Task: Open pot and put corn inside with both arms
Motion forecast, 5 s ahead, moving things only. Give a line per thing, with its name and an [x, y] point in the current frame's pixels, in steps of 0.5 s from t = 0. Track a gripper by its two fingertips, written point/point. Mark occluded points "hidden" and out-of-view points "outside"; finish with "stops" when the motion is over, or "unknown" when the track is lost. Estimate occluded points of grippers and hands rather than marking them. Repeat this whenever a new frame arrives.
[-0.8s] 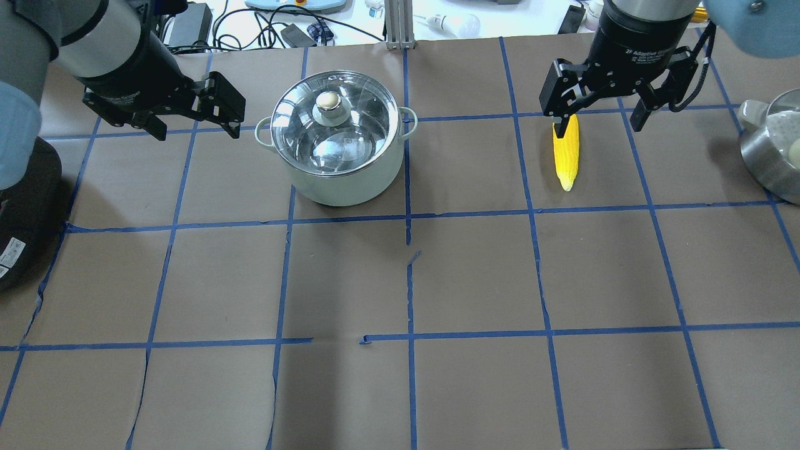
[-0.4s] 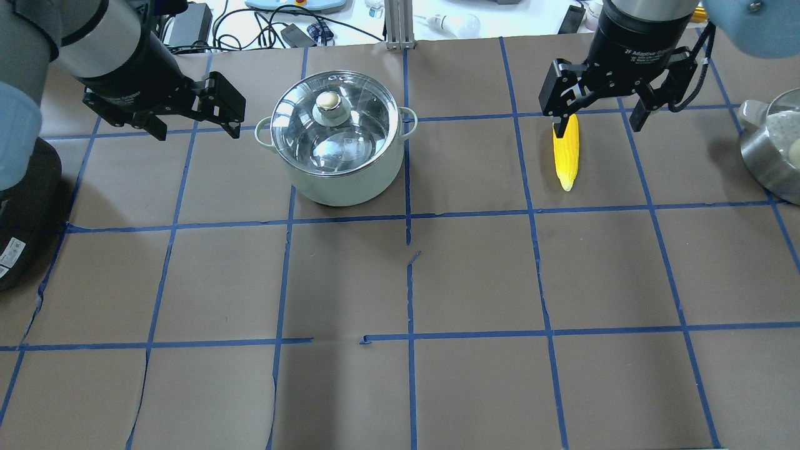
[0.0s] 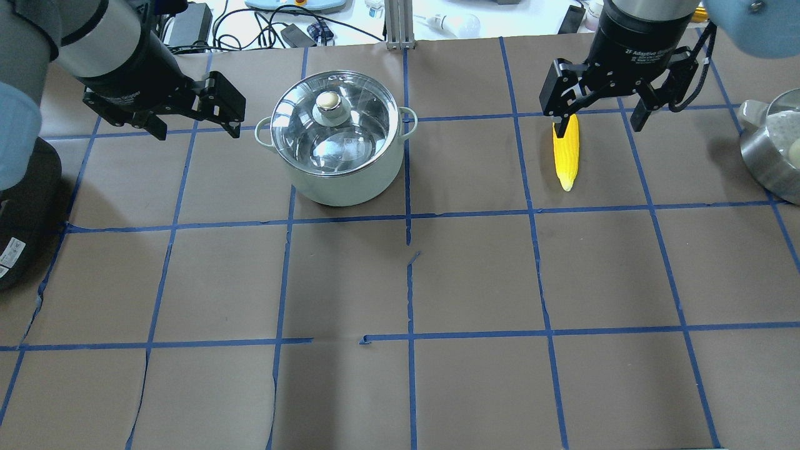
glass pot lid: [335, 121] [335, 121] [335, 121] [335, 121] [335, 121] [335, 121] [335, 121] [335, 121] [335, 121] [337, 121] [287, 134]
yellow corn cob: [566, 150] [566, 150] [566, 150] [566, 150] [566, 150] [566, 150] [566, 150] [566, 150] [566, 150] [566, 150] [529, 130]
robot's left gripper: [169, 135]/[236, 132] [169, 134]/[236, 131] [168, 135]/[235, 132] [166, 134]/[233, 132] [166, 134]/[233, 131] [151, 93]/[221, 90] [226, 65]/[285, 58] [292, 81]/[342, 75] [307, 98]/[354, 93] [316, 107]/[350, 104] [309, 98]/[335, 95]
robot's right gripper: [561, 132]/[631, 127] [561, 133]/[631, 127] [560, 133]/[631, 128] [561, 134]/[631, 129] [563, 134]/[633, 129] [570, 117]/[639, 113] [583, 102]/[644, 103] [562, 118]/[612, 122] [549, 138]/[593, 141] [546, 149]/[588, 152] [554, 151]/[582, 153]

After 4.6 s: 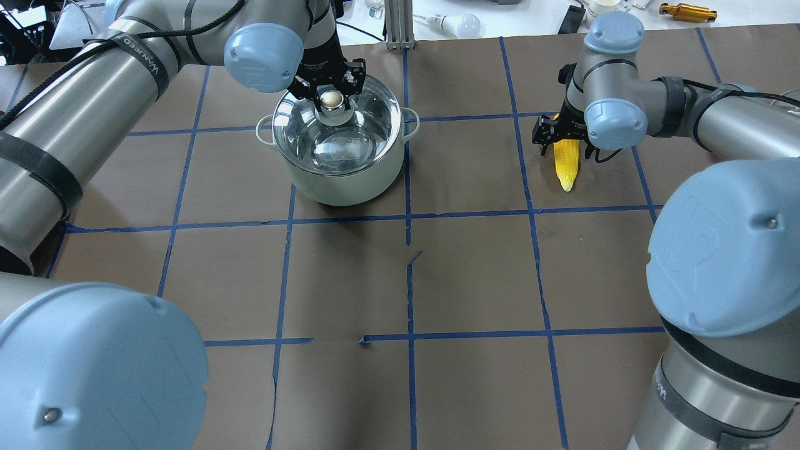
glass pot lid: [338, 121] [277, 136] [216, 152] [156, 167] [152, 205] [162, 214] [166, 218] stops
yellow corn cob: [566, 150] [522, 126] [478, 102] [434, 78] [355, 107] [342, 122] [341, 129] stops
robot's left gripper: [318, 107]/[348, 104] [303, 96]/[329, 92] [191, 91]/[218, 88] [135, 146]/[160, 146] [135, 194]/[158, 193] [145, 204]/[167, 203] [147, 208]/[169, 206] [143, 209]/[171, 207] [120, 190]/[164, 188] [119, 140]/[174, 136] [166, 103]/[231, 97]
robot's right gripper: [546, 150]/[588, 154] [557, 149]/[579, 151] [546, 100]/[566, 101] [432, 68]/[452, 66] [346, 101]/[362, 98] [332, 116]/[353, 109] [321, 107]/[366, 92] [404, 80]/[457, 71] [523, 112]/[585, 111] [560, 149]/[625, 145] [575, 155]/[643, 147]

